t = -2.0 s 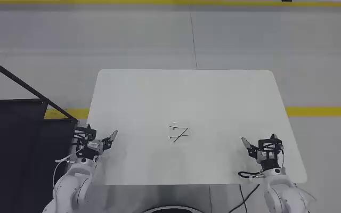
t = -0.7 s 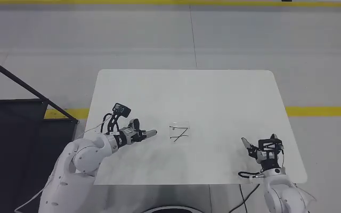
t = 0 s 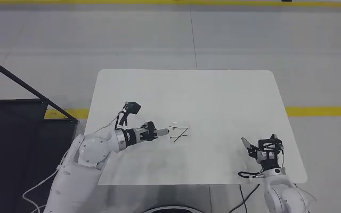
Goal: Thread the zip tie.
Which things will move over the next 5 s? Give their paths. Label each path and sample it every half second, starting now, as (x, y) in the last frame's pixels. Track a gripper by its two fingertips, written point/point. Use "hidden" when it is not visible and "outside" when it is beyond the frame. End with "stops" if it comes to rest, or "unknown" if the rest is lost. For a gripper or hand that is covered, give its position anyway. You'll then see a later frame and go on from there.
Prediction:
robot's left gripper: (153, 127)/(169, 131) (155, 128)/(173, 128) (156, 128)/(176, 124) (163, 125)/(176, 123) (166, 126)/(175, 124) (168, 125)/(174, 124) (170, 125)/(172, 124) (170, 125)/(171, 125) (169, 124)/(170, 124) stops

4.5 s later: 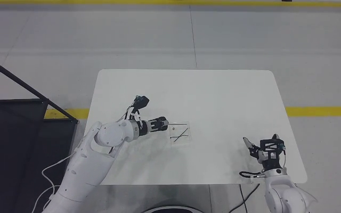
black zip tie: (177, 124) (177, 125) (177, 127) (181, 129) (185, 132) (187, 135) (189, 138) (189, 139) (191, 138) (196, 133) (198, 130)
robot's left gripper: (168, 122)/(168, 122) (168, 122)/(169, 122) (169, 124)/(169, 124) (168, 125)/(168, 125) (177, 130)/(177, 130) (180, 133)/(180, 133) (181, 135)/(181, 135) (181, 135)/(181, 136) (180, 132)/(182, 133) (169, 122)/(176, 123) (169, 122)/(176, 123)
robot's right gripper: (242, 139)/(275, 136) (242, 138)/(276, 135) (229, 141)/(257, 134) (218, 147)/(242, 134) (209, 156)/(211, 136) (201, 153)/(198, 140) (198, 147)/(196, 141) (196, 144)/(196, 142) (196, 143)/(196, 143) (203, 135)/(203, 135) (204, 133)/(203, 131)

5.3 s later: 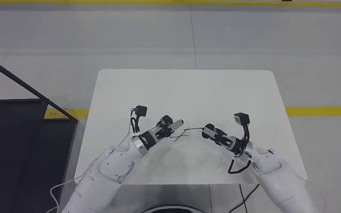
black zip tie: (197, 128) (197, 125) (199, 122) (200, 119) (200, 118) (201, 116) (200, 117) (200, 118) (193, 116) (176, 113) (160, 109)
robot's left gripper: (169, 119)/(182, 122) (171, 121)/(182, 125) (176, 126)/(185, 126) (176, 125)/(186, 126) (187, 120)/(195, 122) (193, 118)/(200, 120) (194, 117)/(200, 119) (196, 116)/(199, 117) (196, 116)/(196, 116) (187, 109)/(187, 109) (158, 103)/(158, 103)
robot's right gripper: (203, 128)/(203, 128) (203, 126)/(203, 126) (206, 122)/(206, 122) (206, 122)/(206, 122) (206, 119)/(206, 119) (206, 118)/(206, 118) (205, 119)/(205, 119) (204, 119)/(204, 119) (203, 119)/(203, 119) (207, 123)/(204, 120) (186, 140)/(201, 123)

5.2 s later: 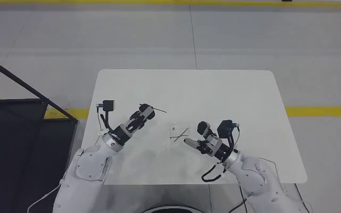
black zip tie: (153, 108) (155, 110) (145, 109) (145, 109) (145, 108) (144, 107) (145, 108) (155, 112) (168, 116) (171, 118) (176, 130)
black zip tie: (179, 136) (179, 136) hidden (179, 136) (179, 136) (179, 136) (180, 135) hidden (190, 133) (194, 136) (192, 138)
robot's left gripper: (153, 107)/(153, 107) (155, 107)/(155, 107) (144, 107)/(144, 107) (145, 107)/(145, 107) (145, 107)/(145, 107) (144, 106)/(144, 106) (144, 105)/(144, 105) (155, 111)/(155, 111) (170, 115)/(170, 115) (173, 118)/(173, 118) (176, 126)/(176, 126)
robot's right gripper: (184, 142)/(200, 124) (170, 146)/(194, 123) (163, 147)/(186, 127) (164, 142)/(179, 128) (166, 140)/(176, 130) (170, 136)/(172, 134) (172, 133)/(172, 132) (177, 121)/(177, 121) (186, 133)/(186, 133) (189, 134)/(189, 134) (195, 137)/(195, 136)

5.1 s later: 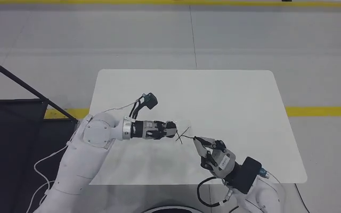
black zip tie: (177, 133) (179, 136) (182, 135) (183, 135) (183, 135) (183, 135) (183, 135) (183, 135) (183, 135) (184, 133) (183, 129)
black zip tie: (191, 138) (189, 141) (194, 128) (192, 127) (190, 125) (189, 124) (188, 124) (186, 124) stops
robot's left gripper: (178, 130)/(178, 131) (180, 134)/(180, 134) (183, 133)/(183, 133) (184, 133)/(184, 133) (184, 133)/(184, 133) (184, 133)/(184, 133) (184, 133)/(184, 133) (184, 133)/(184, 133) (184, 133)/(184, 133) (185, 131)/(185, 131) (183, 127)/(183, 127)
robot's right gripper: (193, 139)/(193, 138) (189, 142)/(190, 141) (197, 128)/(198, 128) (196, 126)/(196, 125) (192, 124)/(193, 124) (192, 123)/(192, 123) (190, 123)/(191, 123) (188, 122)/(189, 122) stops

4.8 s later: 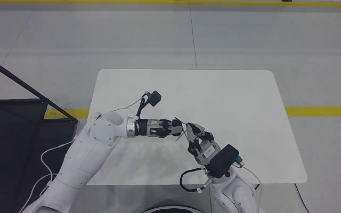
black zip tie: (183, 131) (182, 126) (182, 124) (181, 122) (182, 122) (182, 123) (183, 124) (184, 126) (185, 127) (185, 129) (185, 131)
robot's left gripper: (184, 129)/(184, 129) (183, 124)/(183, 124) (181, 120)/(181, 121) (182, 120)/(182, 120) (183, 121)/(183, 121) (184, 121)/(184, 121) (186, 124)/(187, 124) (190, 126)/(190, 127) (190, 128)/(190, 128) (191, 131)/(191, 132) (191, 134)/(191, 134)

